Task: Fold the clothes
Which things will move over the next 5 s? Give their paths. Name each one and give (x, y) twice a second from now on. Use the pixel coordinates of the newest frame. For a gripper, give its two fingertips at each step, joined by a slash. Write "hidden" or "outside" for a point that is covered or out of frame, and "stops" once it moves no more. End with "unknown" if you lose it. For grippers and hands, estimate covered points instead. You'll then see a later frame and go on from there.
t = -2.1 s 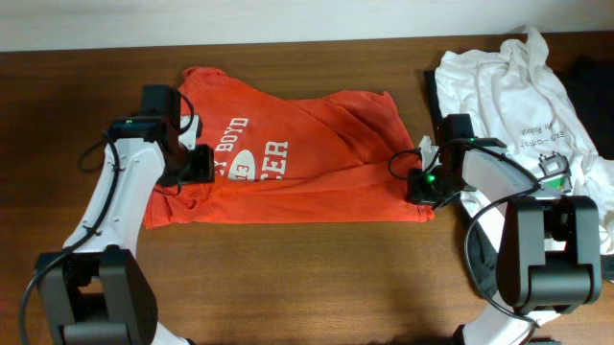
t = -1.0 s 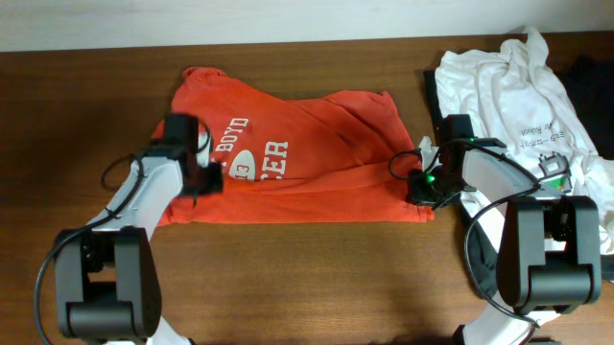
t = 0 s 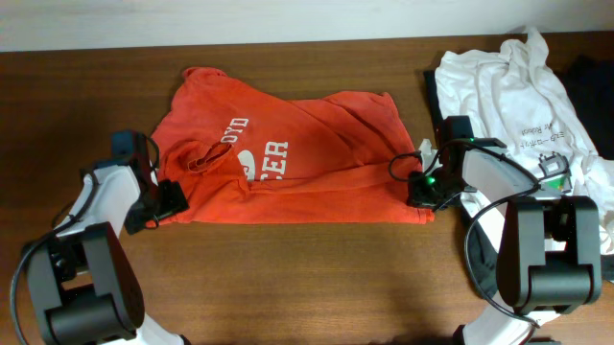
red T-shirt with white lettering: (283, 161) (277, 175) (269, 190) stops
robot's left gripper: (145, 223)/(179, 208) (162, 225)/(162, 225) (133, 262)/(158, 246) (116, 149)/(162, 133) (148, 95)/(190, 90) (184, 110)/(184, 110) (165, 113)/(201, 110) (164, 91)/(203, 90) (178, 105)/(194, 104) (171, 111)/(193, 110) (168, 106)/(190, 105)
robot's right gripper: (408, 204)/(416, 205) (415, 221)/(421, 221) (422, 227)/(432, 228) (390, 90)/(424, 88) (365, 100)/(396, 97) (362, 96)/(382, 94) (348, 113)/(367, 110) (356, 115)/(357, 115) stops

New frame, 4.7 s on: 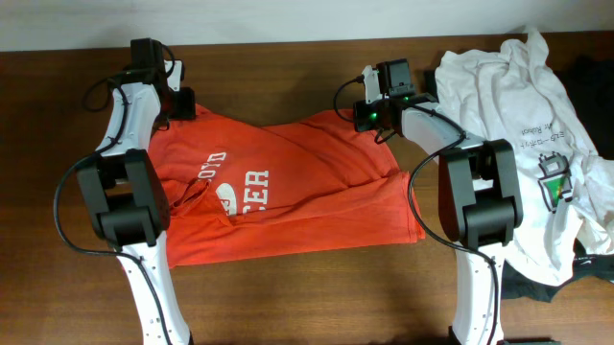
red T-shirt with white lettering: (269, 190) (269, 190) (269, 190) (269, 190) (269, 190) (269, 190) (269, 190) (276, 203) (280, 213) (283, 218) (282, 219)
robot's left gripper: (171, 111)/(193, 110) (168, 106)/(190, 105) (173, 108)/(184, 108) (174, 101)/(174, 101) (161, 105)/(182, 104) (167, 106)/(178, 105) (173, 120)/(173, 120) (163, 162)/(163, 162) (157, 212)/(157, 212) (154, 242)/(154, 242) (138, 243)/(165, 238)
robot's right gripper: (358, 115)/(358, 115) (359, 116)/(360, 116) (368, 117)/(368, 117) (369, 120)/(369, 120) (373, 108)/(373, 108) (373, 108)/(373, 108) (381, 112)/(381, 112) (413, 141)/(413, 141) (436, 176)/(437, 176) (437, 186)/(437, 186) (425, 200)/(446, 198)

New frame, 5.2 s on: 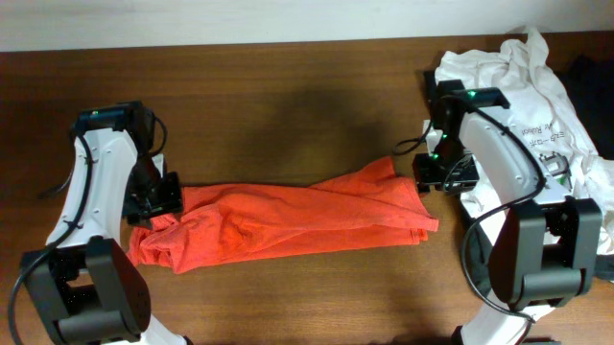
robot's left gripper: (154, 228)/(178, 221) (179, 225)/(210, 217) (202, 213)/(221, 211) (155, 235)/(155, 235) (141, 231)/(174, 220) (130, 218)/(171, 204) (130, 220)/(172, 206) stops
robot's right gripper: (421, 195)/(447, 194) (420, 192)/(447, 194) (420, 192)/(447, 194) (420, 193)/(447, 194) (419, 205)/(446, 206) (389, 217)/(417, 218) (392, 216)/(392, 216) (406, 184)/(406, 184) (330, 207)/(333, 206) (311, 205)/(324, 199) (334, 197)/(351, 193)

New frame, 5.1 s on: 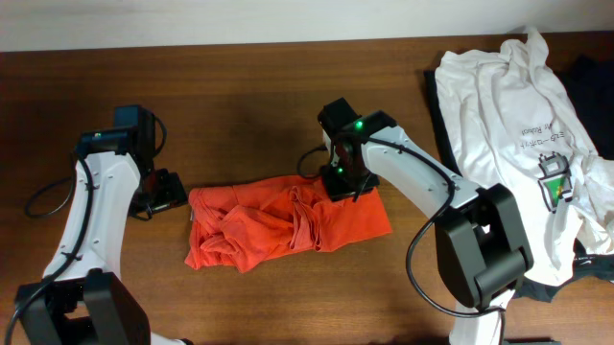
red T-shirt with white lettering: (286, 218) (290, 215) (290, 215) (290, 215) (241, 207) (213, 202) (236, 205) (238, 204) (238, 206) (237, 211) (238, 215)
robot's left gripper: (126, 221)/(172, 206) (126, 223)/(172, 208) (155, 213)/(201, 207) (199, 231)/(227, 228) (168, 209)/(168, 209) (196, 183)/(196, 183) (247, 196)/(273, 198) (163, 144)/(201, 134) (193, 165)/(224, 161) (184, 210)/(217, 204) (166, 181)/(208, 169)
robot's right gripper: (331, 197)/(345, 193) (300, 170)/(318, 164) (392, 156)/(414, 156) (393, 156)/(416, 157) (397, 155)/(419, 155) (402, 155)/(424, 155) (400, 157)/(425, 156) (328, 168)/(343, 162) (269, 208)/(276, 203) (271, 218)/(280, 212) (297, 152)/(314, 140)

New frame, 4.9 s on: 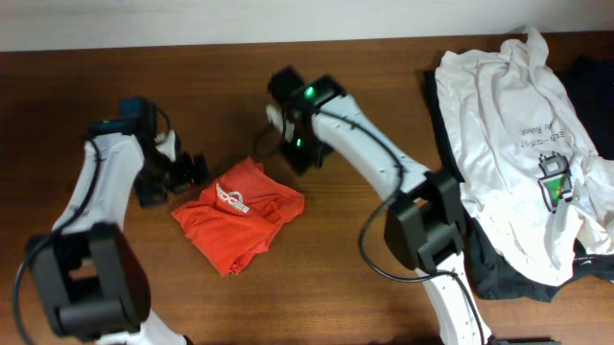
red T-shirt with white lettering: (238, 215) (238, 215) (225, 201) (198, 185) (97, 171) (73, 181) (65, 190) stops
robot's left gripper: (169, 201)/(210, 185) (207, 175)/(237, 175) (231, 202)/(236, 202) (176, 156)/(177, 155) (73, 160)/(75, 158) (28, 175)/(58, 161) (30, 145)/(81, 127) (137, 178)/(190, 174) (114, 195)/(173, 180) (96, 254)/(160, 236) (107, 286)/(169, 268)
robot's right gripper: (295, 167)/(310, 156) (347, 100)/(370, 90) (395, 102)/(421, 99) (442, 121)/(468, 123) (445, 121)/(470, 123) (445, 121)/(470, 123) (447, 110)/(489, 116) (454, 138)/(500, 149) (456, 199)/(506, 208) (467, 204)/(521, 210) (458, 191)/(510, 196)

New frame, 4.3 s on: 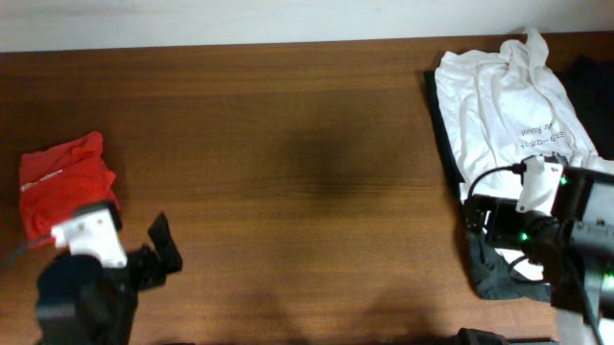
robot's left gripper: (100, 235)/(162, 218) (105, 279)/(167, 261) (107, 286)/(169, 268) (107, 286)/(169, 268) (107, 286)/(169, 268) (107, 286)/(169, 268) (107, 286)/(169, 268) (106, 286)/(168, 268) (122, 254)/(177, 239) (133, 218)/(189, 212) (148, 222)/(200, 219)
robot's right gripper: (466, 204)/(520, 210) (463, 202)/(517, 209) (431, 167)/(485, 155) (434, 195)/(491, 182) (441, 199)/(501, 190) (426, 213)/(477, 203) stops

